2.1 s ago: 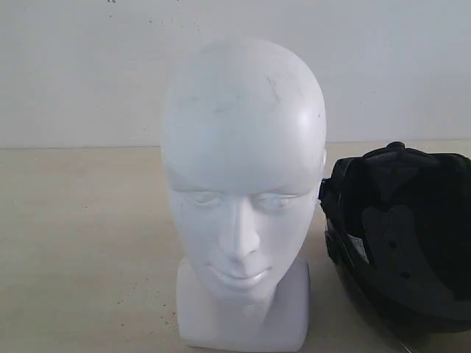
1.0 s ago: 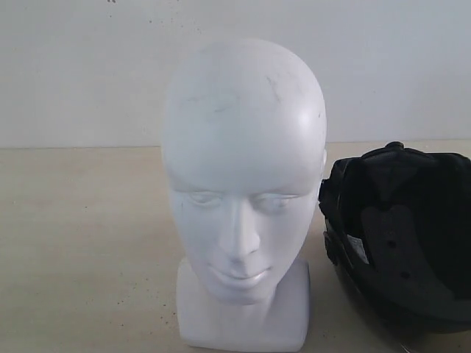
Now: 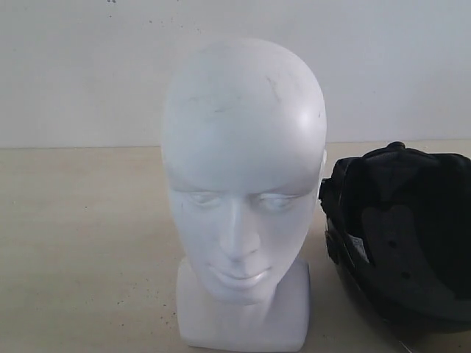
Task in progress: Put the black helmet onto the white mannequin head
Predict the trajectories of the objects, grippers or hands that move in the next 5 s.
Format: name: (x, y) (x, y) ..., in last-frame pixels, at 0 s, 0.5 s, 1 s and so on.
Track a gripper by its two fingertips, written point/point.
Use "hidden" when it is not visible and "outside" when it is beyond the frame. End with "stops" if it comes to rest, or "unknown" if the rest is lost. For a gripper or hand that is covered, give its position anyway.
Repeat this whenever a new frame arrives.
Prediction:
right gripper: outside outside outside outside outside (456, 177)/(468, 221) (450, 177)/(464, 218) (439, 177)/(458, 214) (398, 215)/(424, 260) (371, 221)/(380, 268) (348, 219)/(359, 256)

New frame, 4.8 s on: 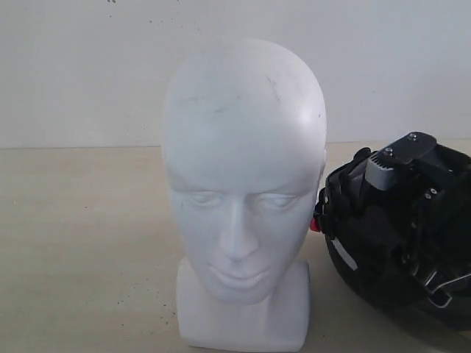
black helmet with tinted visor: (402, 238) (402, 238) (402, 237) (407, 235) (406, 224) (414, 140) (438, 44) hidden (469, 40) (458, 38) (427, 19)
right gripper: (353, 221)/(364, 261) (340, 216)/(351, 248) (334, 215)/(343, 236) (339, 206)/(344, 219) (339, 176)/(344, 188) (363, 65)/(369, 77) outside outside outside outside outside

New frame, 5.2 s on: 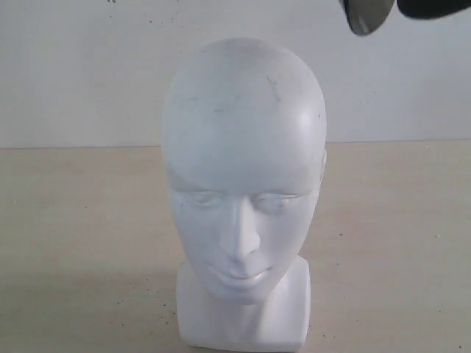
black helmet with tinted visor: (412, 7) hidden hidden (137, 11) (82, 10) (149, 10) (158, 18) (158, 17) (130, 23) (70, 33) (113, 68)

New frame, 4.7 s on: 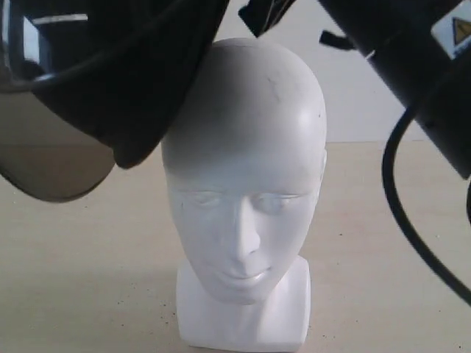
black helmet with tinted visor: (99, 59) (121, 74) (131, 77) (155, 81) (182, 84) (201, 82) (210, 83) (212, 84) (214, 83) stops

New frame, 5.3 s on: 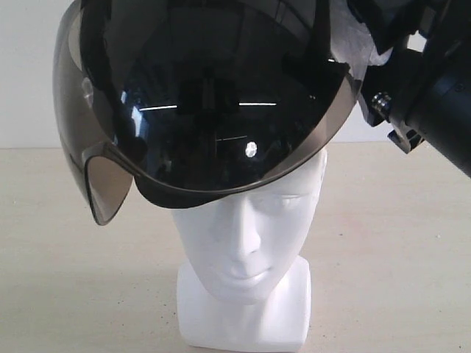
black helmet with tinted visor: (214, 81) (212, 81) (219, 80) (226, 78) (228, 85) (211, 121) (205, 139) (212, 144) stops
left gripper: outside outside outside outside outside (335, 1)/(327, 0) (345, 3)/(340, 0) (388, 13)/(390, 2) (395, 13)/(398, 2) stops
right gripper: (346, 0)/(355, 4) (344, 0)/(353, 4) (347, 0)/(356, 5) (349, 0)/(358, 6) (345, 5)/(352, 13) (313, 29)/(311, 44) (309, 41)/(301, 60) (354, 50)/(344, 71) (390, 50)/(377, 74) outside outside

